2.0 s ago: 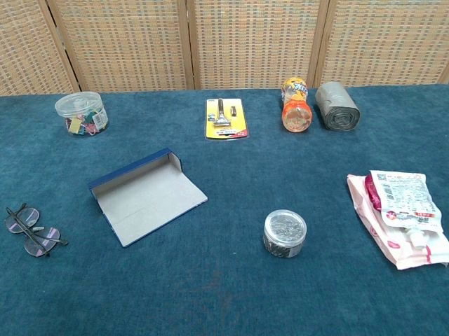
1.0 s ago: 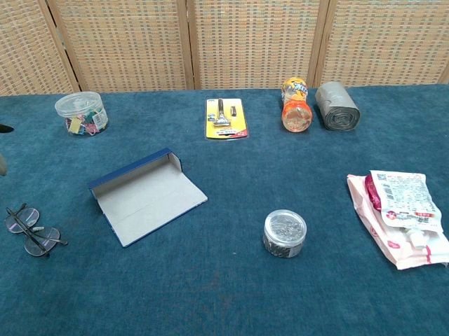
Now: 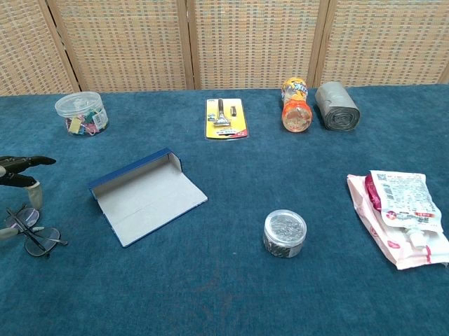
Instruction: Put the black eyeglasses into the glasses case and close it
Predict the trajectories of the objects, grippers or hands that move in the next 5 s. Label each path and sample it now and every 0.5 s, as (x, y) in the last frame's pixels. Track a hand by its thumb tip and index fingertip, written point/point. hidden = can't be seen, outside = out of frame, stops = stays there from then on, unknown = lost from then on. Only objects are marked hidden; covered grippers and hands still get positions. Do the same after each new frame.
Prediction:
black eyeglasses: (34, 231) (33, 229) (29, 209) (60, 173) (140, 173) (160, 174) (171, 174) (170, 176) (161, 179) (147, 180) (145, 174)
five-fingered robot hand: (18, 230)/(37, 209) (25, 228)/(32, 218) (23, 208)/(25, 203) (55, 169)/(56, 164) (132, 169)/(135, 164) (154, 172)/(155, 167) (172, 173)/(169, 167) (174, 175)/(169, 169) (166, 178)/(160, 171) (152, 178)/(146, 171) (149, 171)/(138, 132)

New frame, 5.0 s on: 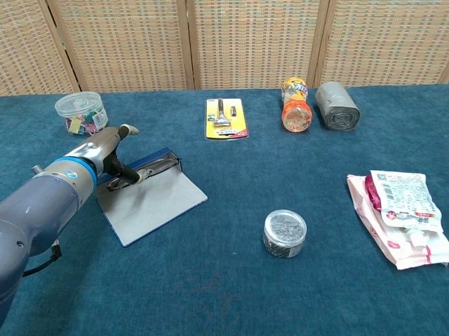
black eyeglasses: (145, 174) (143, 184) (143, 186) (143, 186) (139, 186) (124, 185) (116, 183) stops
blue glasses case: (147, 197) (147, 197) (147, 197) (147, 197) (142, 197) (121, 195) (108, 192) stops
five-fingered robot hand: (149, 171)/(138, 132) (146, 181)/(134, 128) (145, 191)/(140, 123) (131, 195)/(126, 130) (112, 195)/(103, 134) (86, 180)/(76, 122) (73, 159)/(73, 100) (93, 187)/(111, 120) (122, 187)/(141, 122) (129, 178)/(146, 116) (114, 181)/(132, 114)

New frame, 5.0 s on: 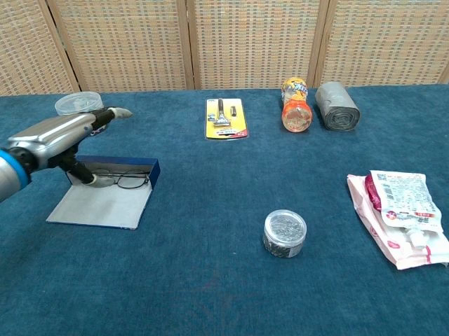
black eyeglasses: (115, 179) (115, 179) (115, 179) (115, 179) (116, 178) (122, 171) (128, 164) (130, 161) (116, 171) (89, 193) (71, 203)
blue glasses case: (105, 192) (105, 192) (105, 192) (105, 192) (107, 190) (113, 179) (121, 168) (125, 164) (110, 174) (81, 191) (62, 200)
five-fingered robot hand: (114, 181)/(132, 114) (73, 207)/(79, 185) (79, 226)/(87, 204) (80, 228)/(87, 206) (83, 225)/(89, 207) (83, 207)/(92, 196) (89, 188)/(99, 183) (98, 180)/(106, 173) (85, 181)/(91, 175) (50, 190)/(58, 186) (27, 194)/(37, 190)

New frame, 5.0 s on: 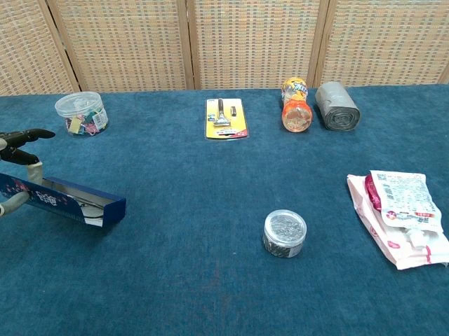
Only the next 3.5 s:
blue glasses case: (62, 200) (57, 205) (63, 212) (65, 214) (65, 214) (65, 214) (64, 210) (68, 209)
five-fingered robot hand: (27, 194)/(37, 190) (25, 197)/(33, 192) (46, 202)/(54, 196) (54, 199)/(77, 145) (35, 219)/(79, 146) (49, 234)/(95, 167) (55, 223)/(86, 180) (52, 223)/(93, 159)

